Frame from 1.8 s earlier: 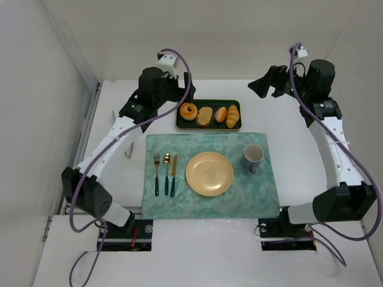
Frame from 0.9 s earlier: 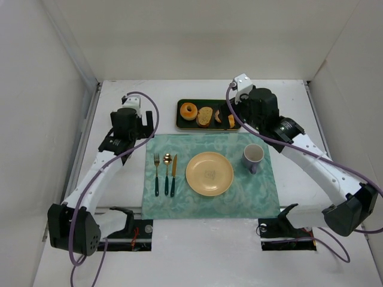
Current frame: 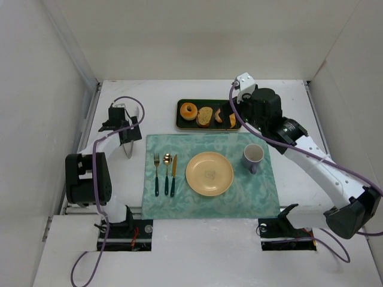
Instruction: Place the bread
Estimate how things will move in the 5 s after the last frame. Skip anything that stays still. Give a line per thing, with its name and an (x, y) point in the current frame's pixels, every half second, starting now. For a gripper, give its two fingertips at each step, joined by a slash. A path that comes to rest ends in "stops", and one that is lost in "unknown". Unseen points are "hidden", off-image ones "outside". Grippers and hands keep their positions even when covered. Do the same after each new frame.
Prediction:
metal tongs: (127, 132) (127, 132) (127, 132) (127, 132) (129, 126) (139, 114) (161, 115) (171, 115) (171, 114) (172, 116) (172, 109)
ring-shaped bagel: (189, 111) (189, 111) (189, 111) (189, 111) (189, 111) (189, 111) (189, 111) (189, 111) (189, 111) (188, 111) (189, 102)
robot's left gripper: (118, 141)/(137, 137) (120, 143)/(137, 139) (120, 144)/(136, 141) (123, 141)/(135, 139) (127, 139)/(134, 137) (138, 121)/(145, 121) (159, 123)/(167, 123) (166, 119)/(173, 120) (166, 120)/(174, 120) (168, 120)/(173, 121) (168, 116)/(172, 117)
robot's right gripper: (219, 114)/(239, 102) (219, 114)/(239, 102) (222, 111)/(242, 100) (222, 111)/(242, 100) (222, 111)/(243, 99) (224, 109)/(245, 98) (228, 105)/(251, 95) stops

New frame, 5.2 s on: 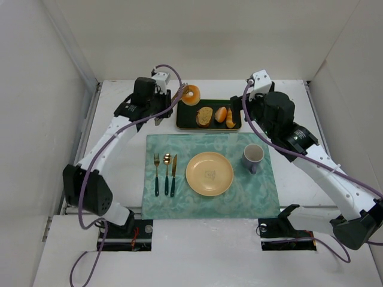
metal tongs: (172, 104) (188, 142) (191, 153) (194, 164) (196, 163) (202, 128) (207, 115) (209, 116) (208, 118) (207, 115) (201, 123)
ring-shaped bagel: (190, 95) (214, 133) (215, 148) (215, 164) (216, 174) stops
robot's left gripper: (168, 109)/(173, 110) (181, 147)/(186, 149) (184, 170)/(189, 172) (185, 177)/(196, 182) (182, 169)/(193, 173) (193, 132)/(203, 136) (200, 115)/(208, 119) (202, 118)/(211, 121) (202, 121)/(208, 124) (202, 121)/(206, 123) (196, 121)/(201, 123)
robot's right gripper: (230, 104)/(253, 95) (232, 103)/(256, 95) (235, 102)/(259, 94) (235, 101)/(260, 93) (238, 100)/(262, 92) (243, 94)/(269, 88) (244, 94)/(270, 88) (244, 94)/(270, 88) (243, 94)/(269, 88) (243, 94)/(269, 88) (248, 92)/(275, 87)

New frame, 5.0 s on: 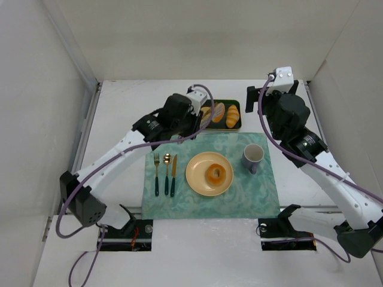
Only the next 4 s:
metal tongs: (200, 124) (187, 160) (184, 168) (183, 175) (172, 154) (158, 129) (143, 121) (135, 127) (129, 133)
small oval bread roll: (218, 112) (206, 149) (200, 162) (195, 172) stops
robot's left gripper: (194, 128)/(199, 131) (180, 164)/(186, 166) (176, 175)/(181, 177) (173, 177)/(182, 181) (170, 169)/(180, 173) (162, 132)/(173, 135) (131, 125)/(140, 125) (123, 134)/(132, 133) (121, 141)/(136, 140)

